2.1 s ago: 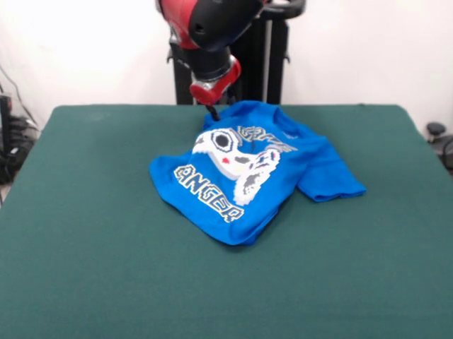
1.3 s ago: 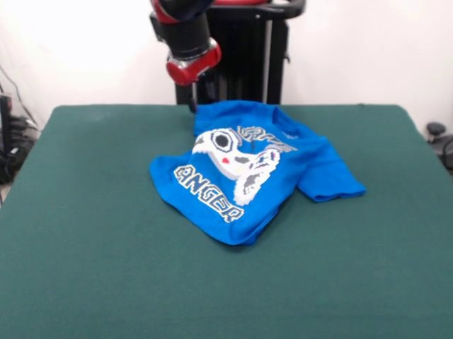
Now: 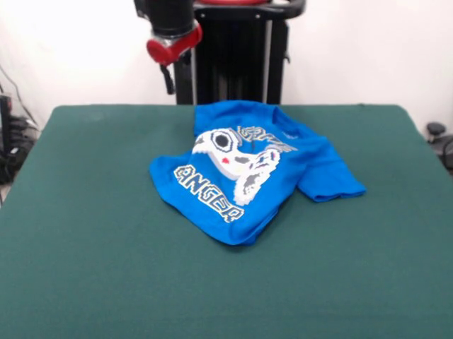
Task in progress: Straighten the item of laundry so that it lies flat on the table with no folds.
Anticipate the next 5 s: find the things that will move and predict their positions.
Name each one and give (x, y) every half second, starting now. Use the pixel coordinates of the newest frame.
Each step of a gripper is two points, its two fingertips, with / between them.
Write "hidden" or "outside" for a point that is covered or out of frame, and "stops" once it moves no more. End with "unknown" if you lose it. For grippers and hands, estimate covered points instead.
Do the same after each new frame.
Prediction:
gripper: (190, 83)/(177, 93) (170, 84)/(157, 93) (158, 95)/(143, 103) (149, 109)/(133, 117) (144, 119)/(128, 127) (141, 126)/(124, 135) (138, 138)/(138, 138) (144, 138)/(144, 138) (145, 148)/(145, 148) (148, 164)/(148, 164) (146, 170)/(146, 170)

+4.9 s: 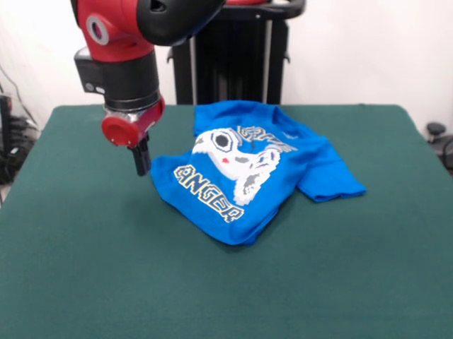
blue printed T-shirt: (250, 169) (250, 169) (250, 169) (250, 169) (250, 169) (250, 169) (250, 169) (249, 169) (246, 169) (243, 168) (239, 168)
gripper: (147, 170)/(147, 170) (148, 172)/(148, 172) (148, 172)/(148, 172) (151, 173)/(151, 173) (161, 168)/(161, 168) (169, 173)/(169, 173) (170, 175)/(170, 175) (168, 175)/(168, 175) (159, 175)/(159, 175) (149, 174)/(149, 174) (144, 175)/(144, 175)

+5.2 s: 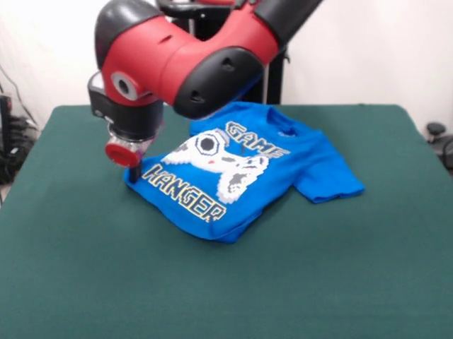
blue printed T-shirt: (237, 168) (226, 170) stops
gripper: (140, 176)/(140, 176) (121, 181)/(121, 181) (122, 182)/(122, 182) (139, 185)/(139, 185) (145, 184)/(145, 184) (151, 171)/(151, 171) (153, 170)/(153, 170) (148, 169)/(148, 169) (148, 169)/(148, 169) (147, 169)/(147, 169) (138, 168)/(138, 168)

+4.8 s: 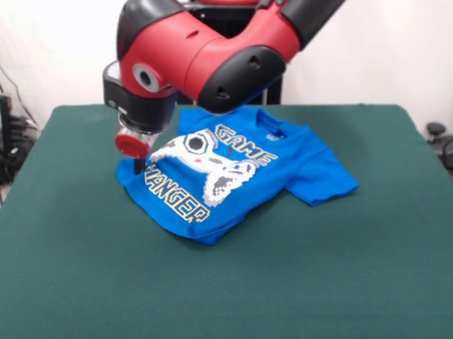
gripper: (142, 169)/(142, 169) (132, 166)/(132, 166) (129, 167)/(129, 167) (135, 179)/(135, 179) (126, 170)/(126, 170) (124, 169)/(124, 169) (121, 170)/(121, 170) (121, 170)/(121, 170) (121, 169)/(121, 169) stops

